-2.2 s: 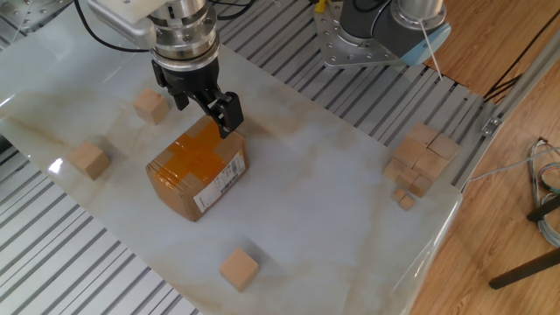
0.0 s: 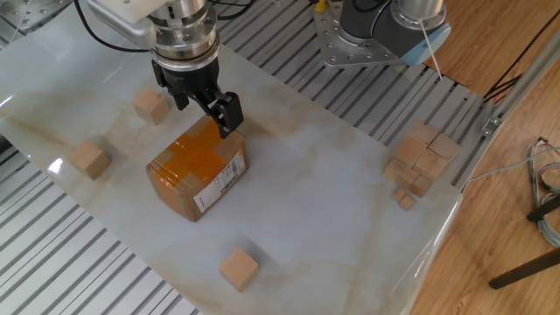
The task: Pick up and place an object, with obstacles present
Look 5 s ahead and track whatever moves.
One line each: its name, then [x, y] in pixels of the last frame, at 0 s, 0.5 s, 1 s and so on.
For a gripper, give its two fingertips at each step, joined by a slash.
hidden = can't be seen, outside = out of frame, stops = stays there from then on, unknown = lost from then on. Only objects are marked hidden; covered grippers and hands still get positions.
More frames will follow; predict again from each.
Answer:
gripper: [224, 131]/[186, 105] [224, 131]/[186, 105] [224, 131]/[186, 105] [209, 134]/[190, 121] [201, 142]/[181, 129] [198, 137]/[178, 125] [200, 127]/[175, 113] [197, 131]/[172, 115] [196, 124]/[170, 110] [183, 120]/[157, 105] [150, 119]/[127, 102]

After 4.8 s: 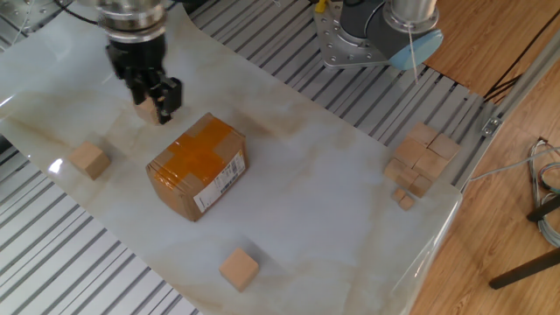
gripper: [167, 119]/[145, 102] [133, 116]/[110, 102] [116, 120]/[96, 106] [111, 124]/[90, 110] [102, 136]/[84, 121] [96, 147]/[78, 132] [98, 151]/[82, 134] [97, 154]/[77, 136] [95, 160]/[72, 143] [95, 162]/[72, 146] [98, 165]/[74, 150]

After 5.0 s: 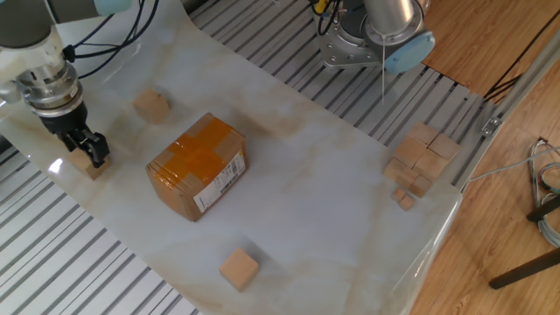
wooden cube: [89, 160] [86, 161] [86, 152] [84, 139] [88, 132] [99, 125] [126, 133] [150, 148] [181, 168] [214, 182] [247, 189]
gripper: [98, 164]/[74, 149] [84, 163]/[84, 162] [84, 153]/[83, 152] [82, 140]/[81, 139] [81, 138]/[81, 137] [95, 123]/[95, 123] [108, 126]/[107, 126] [142, 141]/[141, 141] [173, 163]/[172, 163] [210, 179]/[209, 179] [238, 182]/[237, 182]

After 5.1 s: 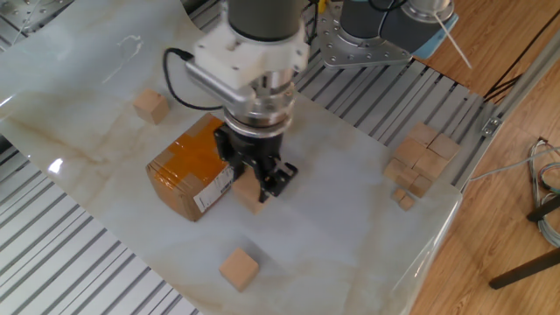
wooden cube: [254, 190] [266, 195] [269, 192] [272, 197] [273, 202] [276, 208] [285, 214] stops
gripper: [250, 188]/[249, 188] [265, 198]/[265, 197] [267, 195]/[267, 194] [273, 188]/[272, 187] [270, 204]/[269, 204] [275, 208]/[274, 208] [286, 216]/[285, 215] [299, 218]/[282, 205] [297, 218]/[281, 206] [300, 221]/[276, 205] [303, 223]/[273, 204]

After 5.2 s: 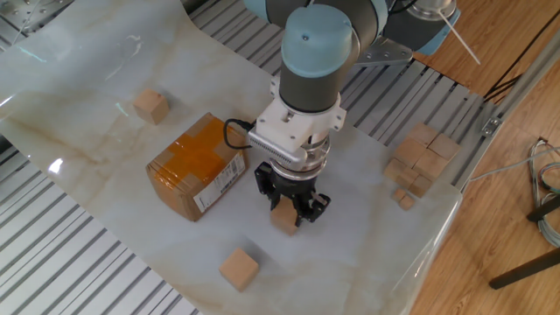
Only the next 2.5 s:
gripper: [303, 223]/[272, 204] [303, 224]/[270, 204] [311, 211]/[277, 192] [292, 193]/[291, 193] [283, 190]/[283, 189] [286, 175]/[285, 175]

